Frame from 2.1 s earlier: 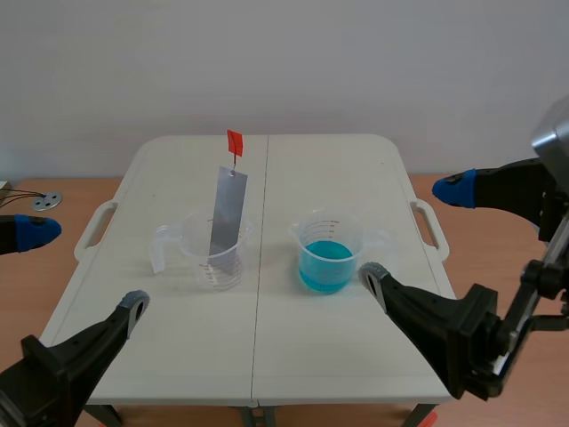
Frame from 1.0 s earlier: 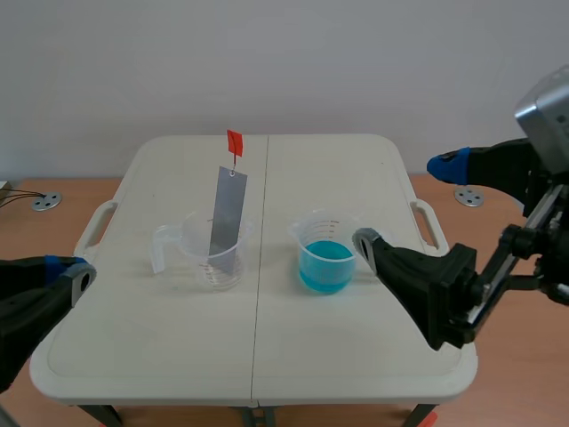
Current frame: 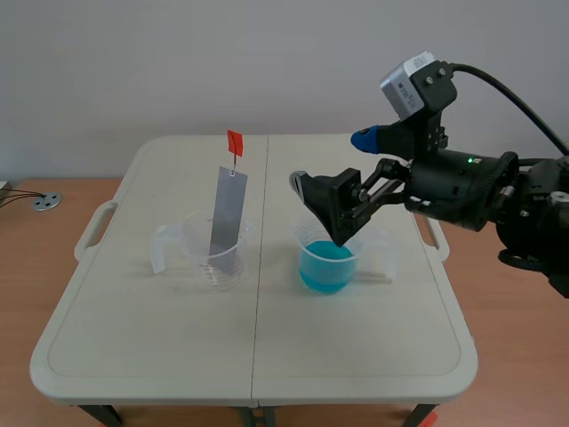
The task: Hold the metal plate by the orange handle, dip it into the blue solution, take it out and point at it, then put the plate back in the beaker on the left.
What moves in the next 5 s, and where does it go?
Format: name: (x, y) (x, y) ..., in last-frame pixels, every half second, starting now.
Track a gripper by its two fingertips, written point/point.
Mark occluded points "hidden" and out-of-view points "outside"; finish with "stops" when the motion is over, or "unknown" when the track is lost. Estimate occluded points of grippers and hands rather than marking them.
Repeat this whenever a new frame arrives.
metal plate with orange handle: (228, 212) (228, 212) (228, 212) (228, 212) (228, 212) (228, 211) (225, 204) (210, 186) (207, 167) (256, 140) (306, 112)
robot's right gripper: (301, 176)/(356, 142) (259, 159)/(313, 133) (213, 148)/(267, 125) (203, 161)/(257, 139) (218, 152)/(242, 142) (233, 146)/(235, 145) (225, 138)/(226, 137) (193, 141)/(194, 140) (186, 96)/(188, 95) (216, 21)/(218, 19) (312, 5)/(313, 4)

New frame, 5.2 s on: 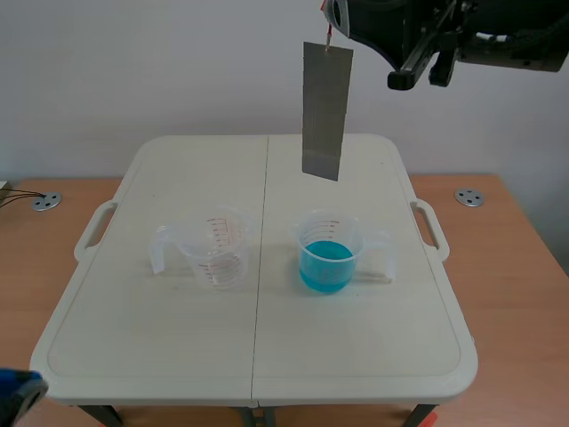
metal plate with orange handle: (325, 101) (343, 111) (351, 113) (353, 115) (353, 116) (353, 116) (354, 116) (352, 121) (353, 139) (349, 173) (336, 199)
robot's left gripper: (35, 381)/(35, 381) (133, 220)/(133, 220) (248, 197)/(248, 197) (277, 187)/(277, 187) (276, 188)/(276, 188) (276, 189)/(276, 189) (239, 185)/(239, 185) (113, 236)/(113, 236) (14, 412)/(14, 412) outside outside
robot's right gripper: (337, 5)/(338, 4) (381, 2)/(382, 0) (379, 17)/(381, 16) (379, 16)/(381, 15) (379, 16)/(381, 15) (379, 16)/(381, 15) (379, 16)/(381, 15) (372, 26)/(373, 25) (374, 66)/(375, 65) (361, 98)/(363, 97) (350, 140)/(351, 139)

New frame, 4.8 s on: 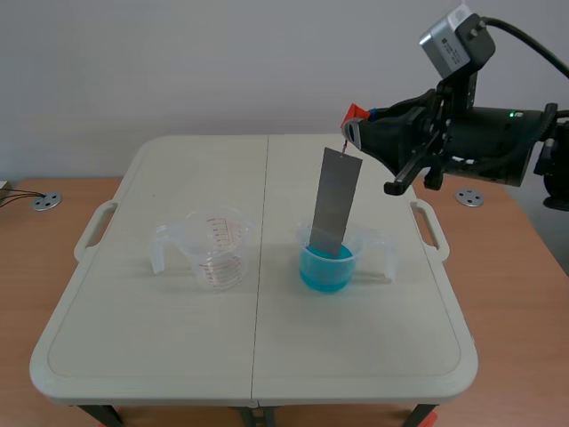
metal plate with orange handle: (337, 194) (334, 207) (330, 221) (330, 223) (330, 223) (329, 224) (326, 227) (327, 218) (328, 208) (329, 187) (330, 152)
robot's right gripper: (351, 126)/(353, 125) (339, 163)/(341, 162) (340, 173)/(341, 172) (340, 173)/(341, 172) (340, 173)/(341, 172) (336, 175)/(337, 174) (334, 177)/(335, 175) (334, 177)/(335, 176) (336, 172)/(337, 171) (343, 127)/(344, 126) (344, 80)/(345, 78)

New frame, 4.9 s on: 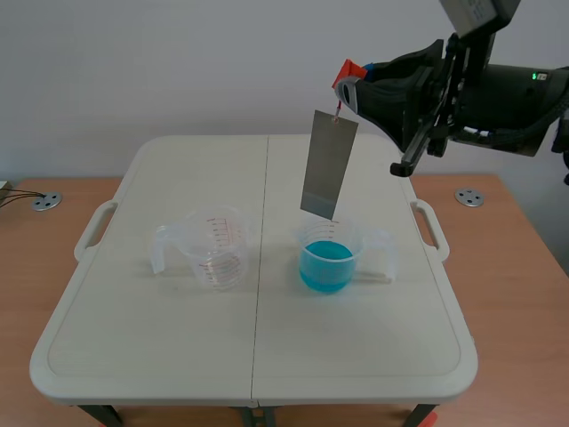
metal plate with orange handle: (330, 155) (329, 142) (328, 130) (326, 125) (324, 126) (324, 126) (324, 126) (324, 126) (323, 125) (323, 125) (316, 120)
robot's left gripper: outside (62, 333)/(62, 333) (147, 221)/(147, 221) (238, 214)/(238, 214) (259, 201)/(259, 201) (261, 204)/(261, 204) (261, 204)/(261, 204) (262, 203)/(262, 203) (171, 177)/(171, 177) (29, 302)/(29, 302) outside
robot's right gripper: (346, 86)/(347, 85) (343, 54)/(344, 53) (338, 41)/(339, 39) (338, 41)/(339, 39) (338, 41)/(339, 39) (338, 41)/(339, 39) (338, 41)/(339, 39) (338, 41)/(339, 39) (338, 38)/(339, 37) (338, 38)/(339, 37) (330, 30)/(331, 29)

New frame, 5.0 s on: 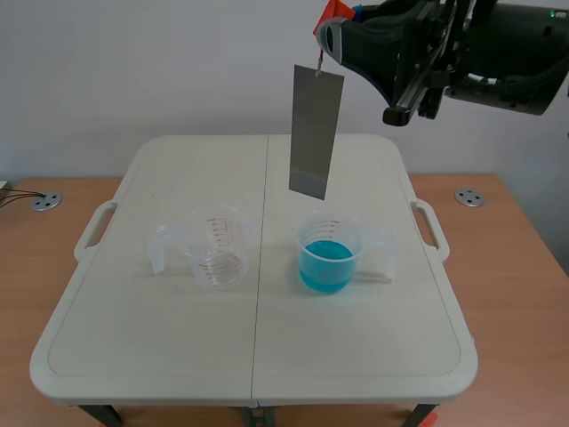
metal plate with orange handle: (316, 120) (283, 81) (239, 104) (195, 126) (182, 146) (187, 158) (206, 182) (204, 209) (209, 225) (215, 225) (216, 222)
robot's right gripper: (330, 30)/(331, 29) outside outside (182, 39)/(183, 38) (167, 60)/(169, 59) (169, 68)/(171, 67) (188, 121)/(189, 121) (193, 154)/(194, 153) (207, 170)/(208, 169) (203, 180)/(219, 170) (222, 167)/(259, 146)

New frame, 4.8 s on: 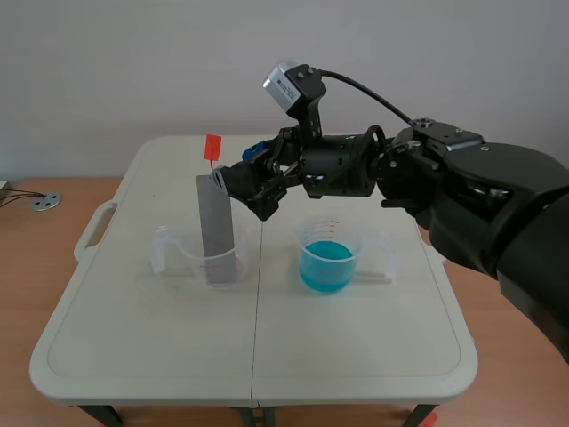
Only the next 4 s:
robot's left gripper: outside outside outside outside/(78, 215) (81, 183)/(167, 247) (81, 175)/(167, 235) (77, 194)/(160, 252) stops
robot's right gripper: (218, 174)/(246, 157) (238, 149)/(285, 127) (290, 165)/(335, 133) (331, 201)/(379, 155) (356, 255)/(406, 203) (383, 255)/(436, 202) stops

